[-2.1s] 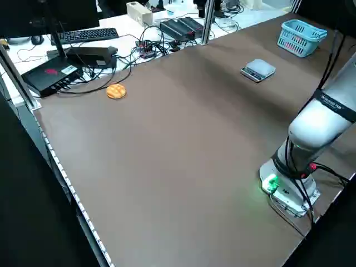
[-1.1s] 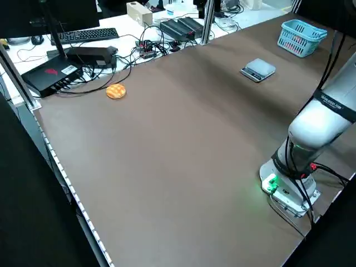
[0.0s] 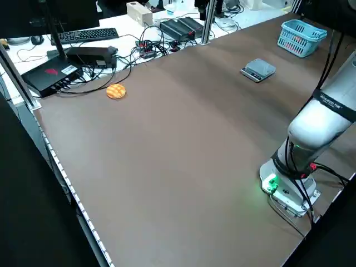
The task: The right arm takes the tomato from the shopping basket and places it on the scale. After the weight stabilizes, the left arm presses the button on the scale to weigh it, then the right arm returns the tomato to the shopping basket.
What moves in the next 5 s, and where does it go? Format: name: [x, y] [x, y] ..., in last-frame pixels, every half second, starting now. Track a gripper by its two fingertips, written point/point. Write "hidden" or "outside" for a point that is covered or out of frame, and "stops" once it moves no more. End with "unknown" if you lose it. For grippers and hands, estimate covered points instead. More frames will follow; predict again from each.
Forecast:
red tomato: [298, 38] [298, 38] [298, 38] [299, 35] [300, 29] [302, 24] [292, 30] [279, 40] [266, 49] [263, 55] [262, 58]
robot's left gripper: [219, 13]/[204, 19] [219, 14]/[204, 20] [219, 14]/[204, 20] [219, 14]/[205, 20] [219, 14]/[205, 20] [219, 14]/[205, 20] [219, 14]/[205, 20] [219, 15]/[204, 21] [218, 16]/[204, 22] [217, 21]/[201, 27] [218, 22]/[201, 28]
robot's right gripper: [308, 16]/[302, 18] [303, 28]/[296, 31] [301, 33]/[295, 36] [299, 38]/[293, 41] [298, 41]/[293, 43] [302, 29]/[297, 31] [304, 15]/[300, 17] [282, 33]/[280, 32] [268, 52]/[265, 49] [265, 56]/[263, 53] [264, 61]/[262, 57]

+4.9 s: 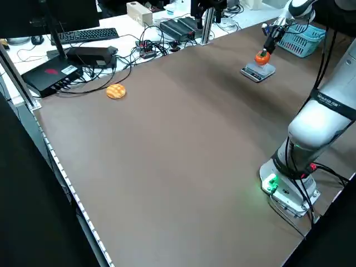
robot's left gripper: [218, 22]/[201, 28] [220, 23]/[201, 28] [224, 26]/[203, 29] [230, 32]/[209, 32] [228, 35]/[209, 34] [227, 36]/[208, 34] [226, 38]/[209, 34] [230, 42]/[215, 39] [235, 46]/[226, 44] [241, 53]/[239, 53] [247, 61]/[247, 61]
robot's right gripper: [264, 60]/[262, 57] [263, 60]/[262, 56] [263, 58]/[262, 55] [265, 58]/[263, 54] [268, 46]/[266, 42] [299, 2]/[297, 3] outside outside stops

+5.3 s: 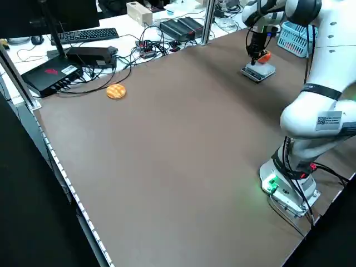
robot's left gripper: [252, 64]/[252, 64] [254, 68]/[254, 68] [254, 71]/[254, 71] [253, 72]/[253, 72] [253, 73]/[253, 73] [254, 74]/[254, 74] [254, 75]/[254, 75] [254, 75]/[254, 75] [254, 75]/[254, 75] [253, 74]/[253, 74] [251, 66]/[250, 66]

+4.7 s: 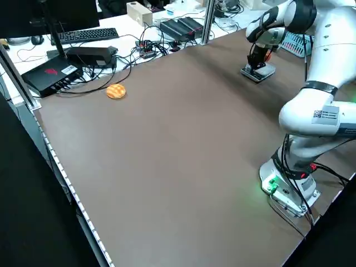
robot's left gripper: [251, 73]/[251, 73] [249, 58]/[249, 57] [239, 42]/[238, 42] [234, 39]/[227, 36] [236, 35]/[220, 30] [231, 33]/[212, 29] [223, 28]/[202, 27] [222, 20]/[202, 21] [222, 19]/[205, 21] [219, 15]/[205, 19] [221, 8]/[207, 12]

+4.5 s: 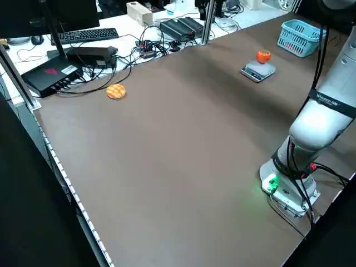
red tomato: [263, 56] [263, 56] [263, 56] [263, 56] [263, 56] [263, 56] [263, 56] [263, 56] [269, 47] [276, 35] [283, 24]
robot's left gripper: [219, 15]/[205, 19] [222, 7]/[208, 12] [224, 11]/[210, 16] [223, 12]/[209, 17] [221, 14]/[207, 19] stops
robot's right gripper: outside outside outside [289, 19]/[287, 13] [272, 39]/[273, 31] [266, 50]/[267, 42] [264, 58]/[265, 49] [264, 61]/[265, 52] [263, 60]/[264, 53] [264, 53]/[265, 47] [281, 27]/[280, 24]

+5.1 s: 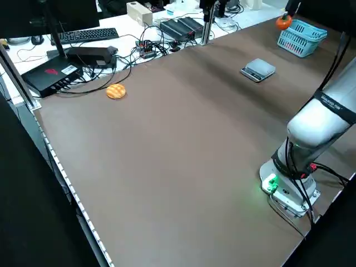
red tomato: [284, 22] [296, 19] [309, 15] [305, 23] [301, 32] [299, 36] [298, 37] stops
robot's right gripper: [284, 24]/[282, 21] [306, 11]/[303, 10] [312, 12]/[308, 14] [303, 25]/[299, 28] [303, 32]/[299, 35] [304, 32]/[299, 35] [306, 16]/[300, 20] outside outside stops

